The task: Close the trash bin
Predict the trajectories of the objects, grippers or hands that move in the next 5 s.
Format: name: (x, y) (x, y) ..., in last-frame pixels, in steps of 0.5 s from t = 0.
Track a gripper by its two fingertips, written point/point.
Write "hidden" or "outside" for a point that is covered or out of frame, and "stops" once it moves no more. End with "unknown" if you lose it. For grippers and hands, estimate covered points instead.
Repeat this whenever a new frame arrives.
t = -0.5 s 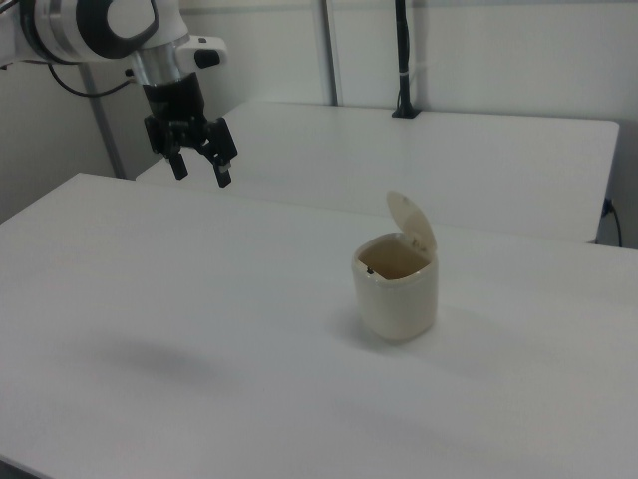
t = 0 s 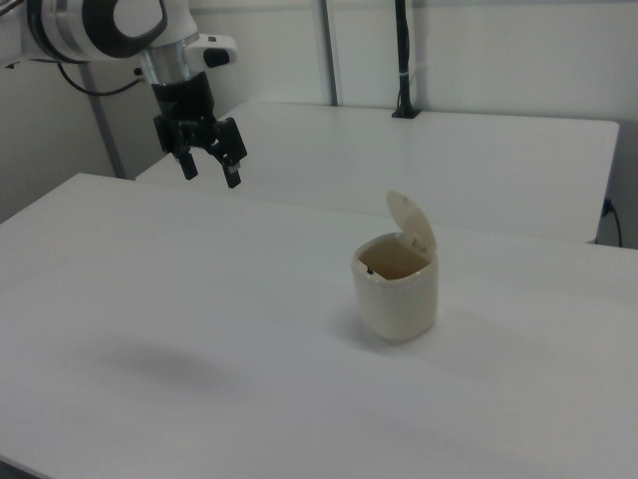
cream trash bin lid: (412, 223) (412, 223) (412, 223) (412, 223) (412, 223) (412, 223) (412, 223) (412, 223) (409, 228) (401, 243) (394, 256)
gripper: (235, 185)/(196, 178) (236, 185)/(196, 178) (236, 184)/(196, 178) (228, 189)/(208, 186) (222, 190)/(222, 190) (282, 184)/(282, 184) (368, 161)/(368, 161) (407, 171)/(407, 170) (416, 188)/(416, 188) (399, 233)/(399, 233) (386, 263)/(385, 263)

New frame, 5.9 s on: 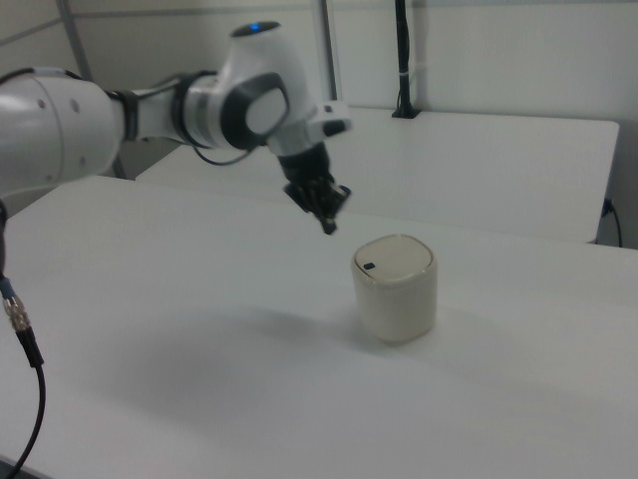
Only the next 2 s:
gripper: (330, 231)/(330, 231) (230, 202)/(229, 202) (206, 196)/(191, 195) (218, 193)/(177, 189) unknown

